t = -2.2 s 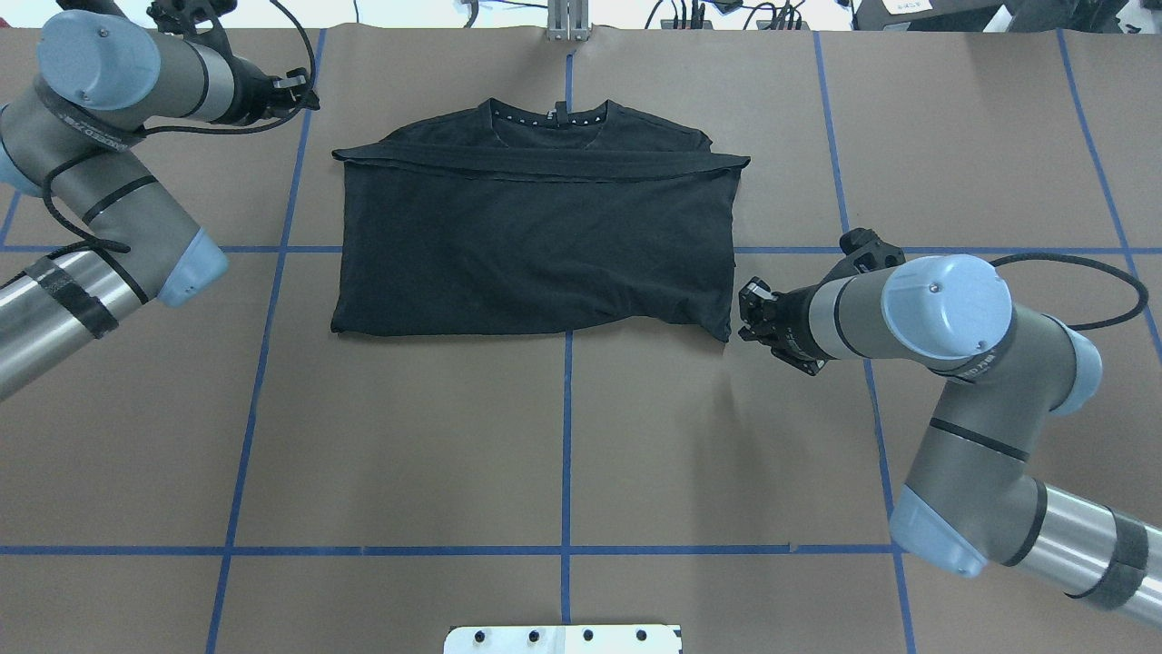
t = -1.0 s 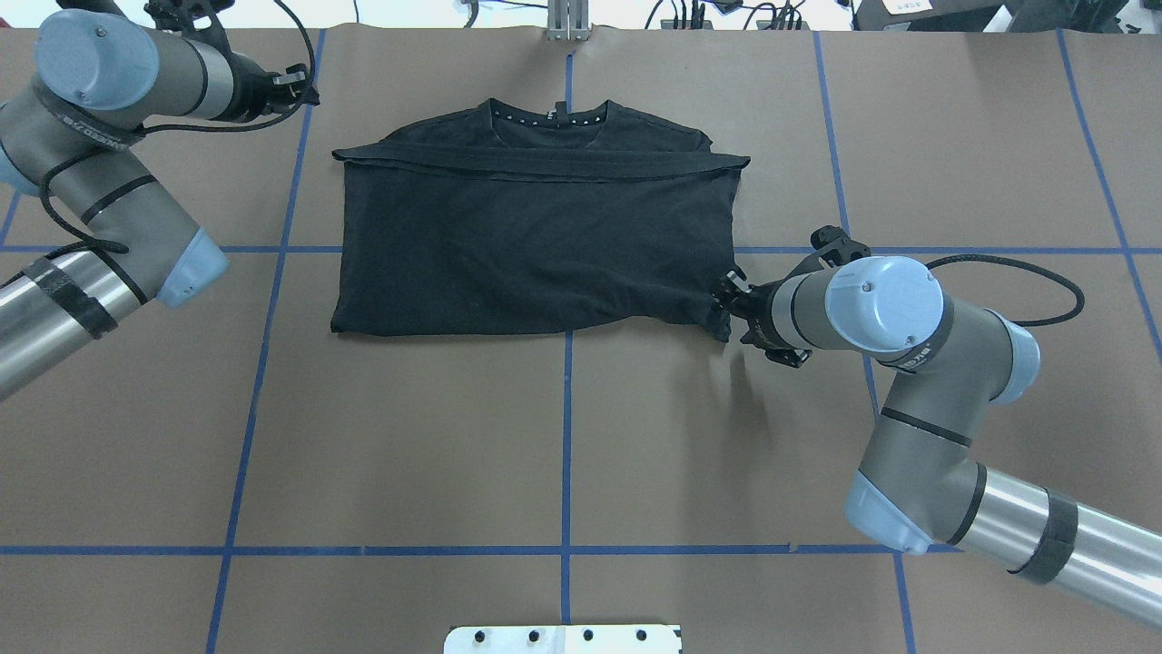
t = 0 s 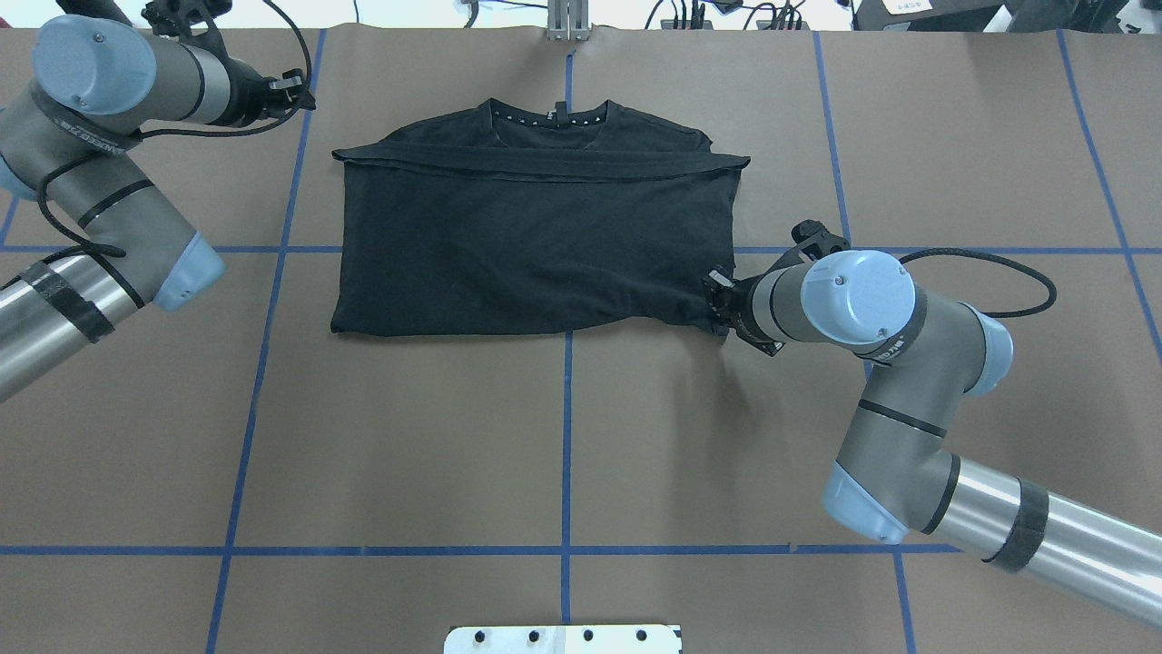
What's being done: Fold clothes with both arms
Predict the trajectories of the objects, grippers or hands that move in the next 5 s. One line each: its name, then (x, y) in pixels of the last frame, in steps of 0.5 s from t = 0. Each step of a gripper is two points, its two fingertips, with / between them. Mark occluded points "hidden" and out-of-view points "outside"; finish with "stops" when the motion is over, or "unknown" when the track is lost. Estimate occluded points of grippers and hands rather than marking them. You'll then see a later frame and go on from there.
black T-shirt: (539, 222) (570, 263) (601, 304) (636, 370) (657, 416) stops
robot's left gripper: (284, 111)/(312, 103) (285, 111)/(312, 103) (288, 112)/(315, 103) (314, 121)/(342, 111) (336, 139)/(362, 127) (358, 197)/(385, 183) (389, 304)/(417, 288) (400, 369)/(427, 352) (401, 383)/(427, 366) (405, 387)/(426, 374) (416, 380)/(416, 379)
robot's right gripper: (714, 310)/(721, 318) (731, 315)/(732, 316) (788, 386)/(789, 387) (785, 557)/(787, 558) (789, 643)/outside (763, 548)/(831, 594) (714, 396)/(772, 449) (680, 323)/(734, 378) (681, 316)/(734, 371) (687, 304)/(740, 360) (692, 299)/(745, 355)

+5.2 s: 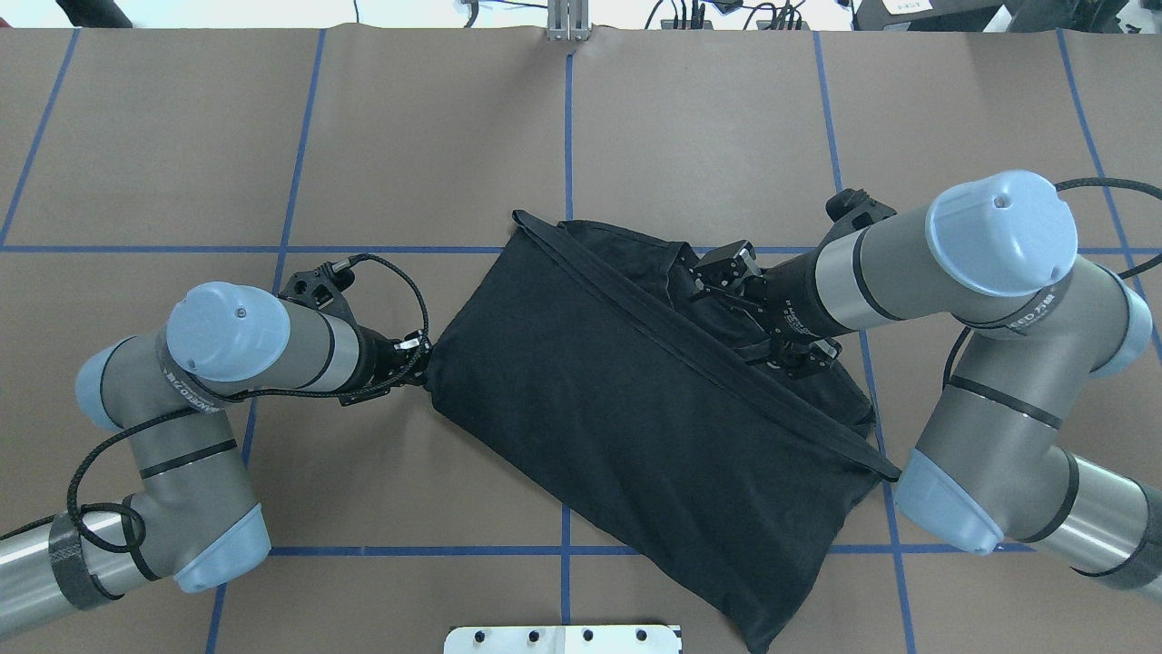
black T-shirt: (659, 416) (639, 393) (595, 346) (585, 311) (581, 300) stops
robot's left gripper: (420, 376)/(421, 376) (400, 309)/(400, 309) (425, 168)/(425, 167) (495, 88)/(495, 87) (495, 74)/(505, 70) (414, 89)/(446, 74) (352, 124)/(383, 109) (334, 136)/(365, 122) (320, 152)/(351, 138) (311, 166)/(343, 153) (312, 166)/(343, 153)
robot's right gripper: (695, 298)/(748, 354) (702, 290)/(754, 348) (711, 279)/(763, 338) (712, 274)/(764, 333) (715, 256)/(765, 316) (683, 253)/(732, 310) (626, 350)/(688, 381) (622, 437)/(674, 430) (605, 463)/(641, 447) (616, 472)/(649, 454) (632, 477)/(650, 466)

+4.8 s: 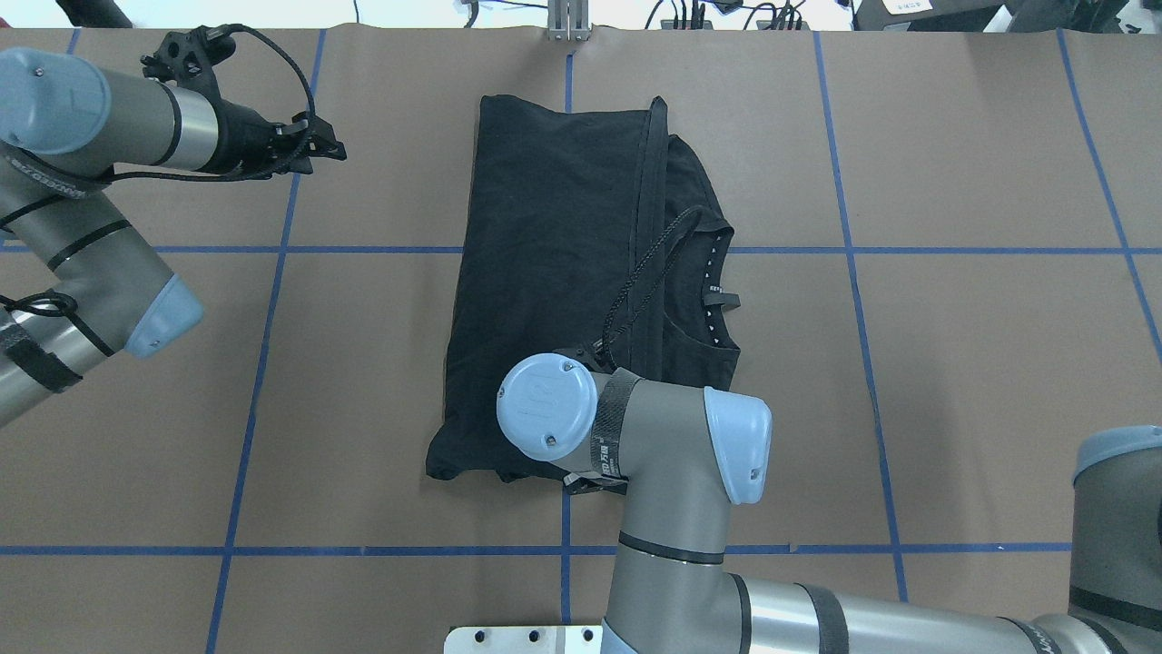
black T-shirt: (581, 302) (581, 302) (581, 302) (581, 302) (581, 302) (596, 322) stops
robot's right gripper: (625, 475)/(653, 459) (631, 480)/(649, 469) (630, 487)/(650, 475) (638, 489)/(655, 479) (655, 476)/(657, 475) (722, 511)/(723, 511) (716, 498)/(723, 497) (688, 461)/(741, 478) (689, 442)/(734, 477) (686, 455)/(726, 493) (689, 462)/(718, 491)

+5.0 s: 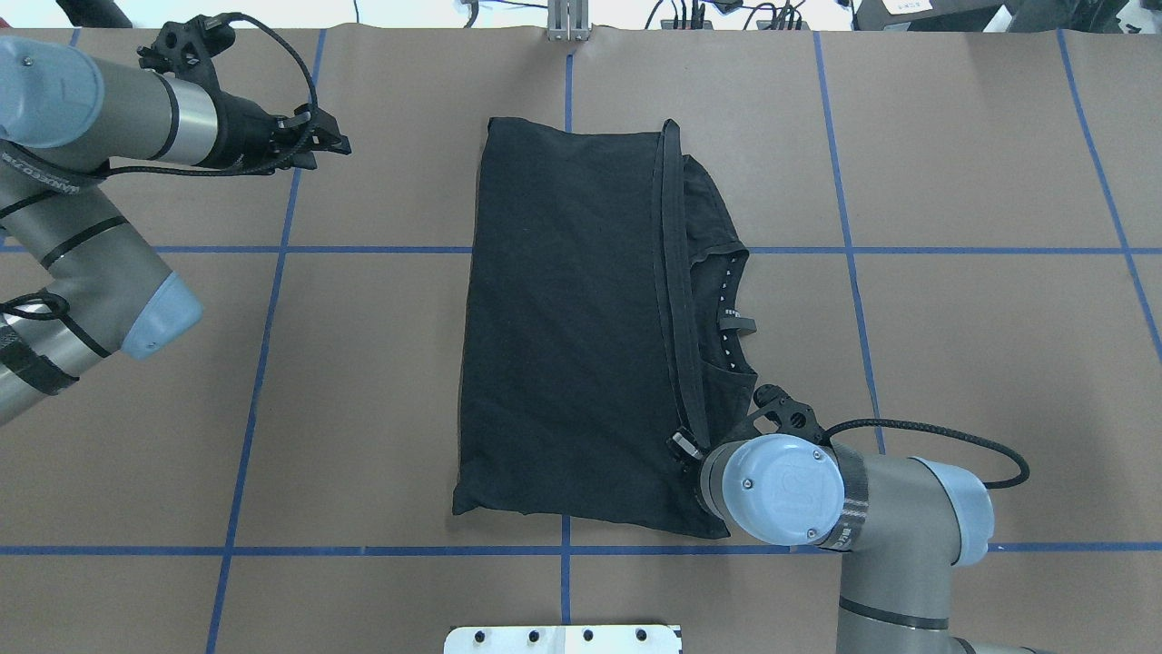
robot's right gripper: (690, 463)/(717, 490) (700, 469)/(702, 471) (701, 458)/(702, 460) (704, 467)/(706, 469) (691, 448)/(724, 484) (691, 442)/(726, 480) (695, 443)/(727, 478) (695, 446)/(727, 481) stops

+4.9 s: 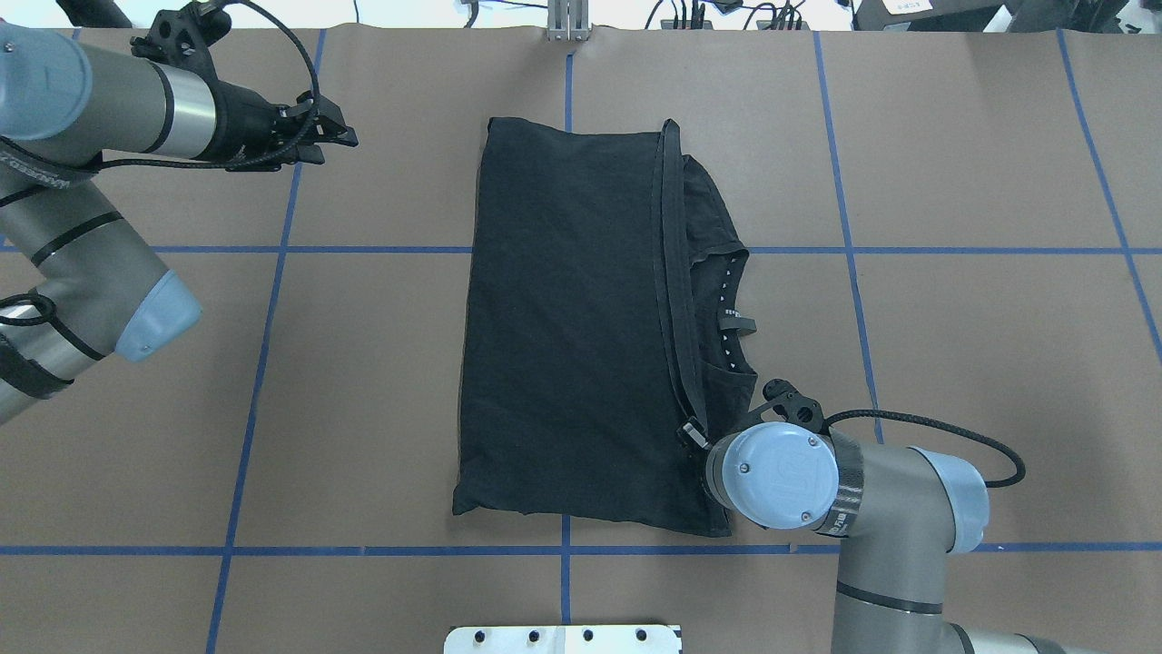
robot's left gripper: (323, 155)/(354, 139) (324, 154)/(355, 138) (324, 153)/(355, 136) (324, 152)/(355, 135) (333, 160)/(363, 139) (397, 273)/(425, 240) (428, 430)/(458, 400) (437, 491)/(468, 461) (443, 511)/(474, 484) (457, 515)/(470, 503) (465, 509)/(466, 509)
robot's right gripper: (698, 452)/(730, 487) (702, 458)/(725, 483) (702, 456)/(720, 475) (710, 462)/(713, 465) (713, 465)/(716, 469) stops

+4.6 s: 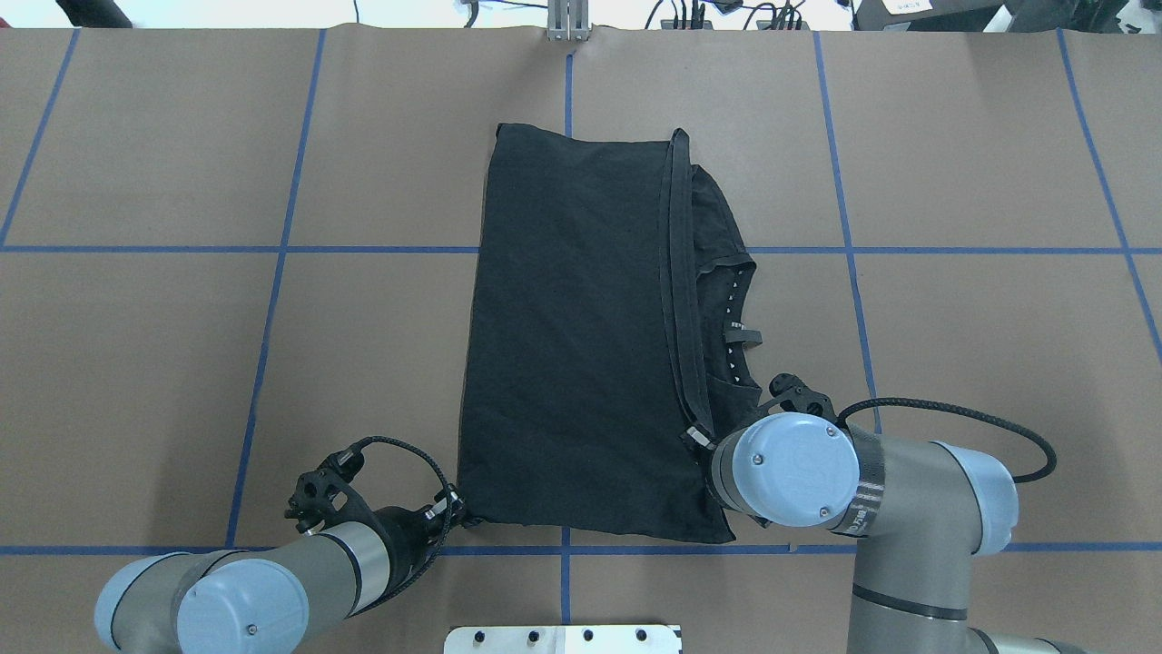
black T-shirt: (603, 334) (603, 334) (608, 360) (610, 325) (608, 289) (604, 273) (610, 263) stops
robot's left gripper: (463, 511)/(465, 508) (467, 509)/(468, 508) (486, 521)/(487, 521) (484, 436)/(485, 435) (477, 288)/(477, 287) (462, 206)/(464, 203) (419, 149)/(443, 119) (408, 146)/(449, 96) (389, 126)/(433, 79) (348, 110)/(394, 65) (344, 109)/(390, 64)
robot's right gripper: (714, 472)/(718, 476) (714, 471)/(718, 475) (729, 472)/(733, 477) (739, 392)/(742, 396) (709, 253)/(712, 257) (695, 187)/(698, 191) (662, 103)/(695, 131) (657, 83)/(708, 124) (615, 167)/(653, 201) (579, 287)/(581, 288) (571, 309)/(571, 309)

